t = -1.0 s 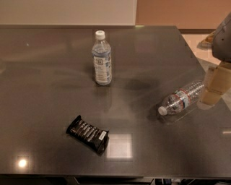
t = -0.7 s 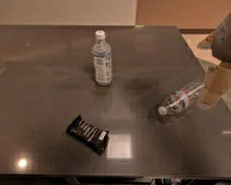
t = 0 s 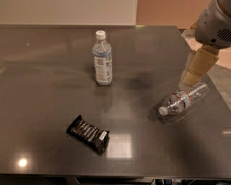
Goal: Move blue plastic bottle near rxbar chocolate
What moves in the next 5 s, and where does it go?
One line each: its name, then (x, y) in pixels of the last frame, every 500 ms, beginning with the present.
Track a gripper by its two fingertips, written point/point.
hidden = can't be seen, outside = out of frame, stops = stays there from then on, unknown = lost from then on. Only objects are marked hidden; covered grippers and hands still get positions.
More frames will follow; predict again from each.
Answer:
blue-labeled plastic bottle: (102, 60) (102, 60) (102, 60) (102, 60) (102, 60) (102, 60) (102, 60) (102, 59) (103, 61) (102, 69) (100, 81)
robot gripper: (183, 88)/(183, 35) (158, 75)/(163, 29) (136, 67)/(143, 27) (121, 67)/(128, 30) (112, 66)/(118, 36) (105, 64)/(110, 42) (99, 62)/(101, 49) (99, 61)/(101, 48) (101, 62)/(103, 48) (102, 71)/(103, 55) (100, 82)/(101, 65)

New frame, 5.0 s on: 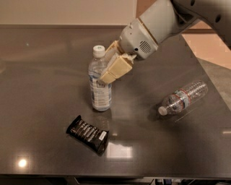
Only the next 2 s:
blue-labeled plastic bottle: (100, 81) (100, 87) (99, 90) (98, 93) (96, 96)
robot gripper: (100, 82)/(101, 65) (100, 89)/(100, 71) (101, 94)/(98, 71) (102, 98)/(97, 69) (104, 102)/(95, 66)

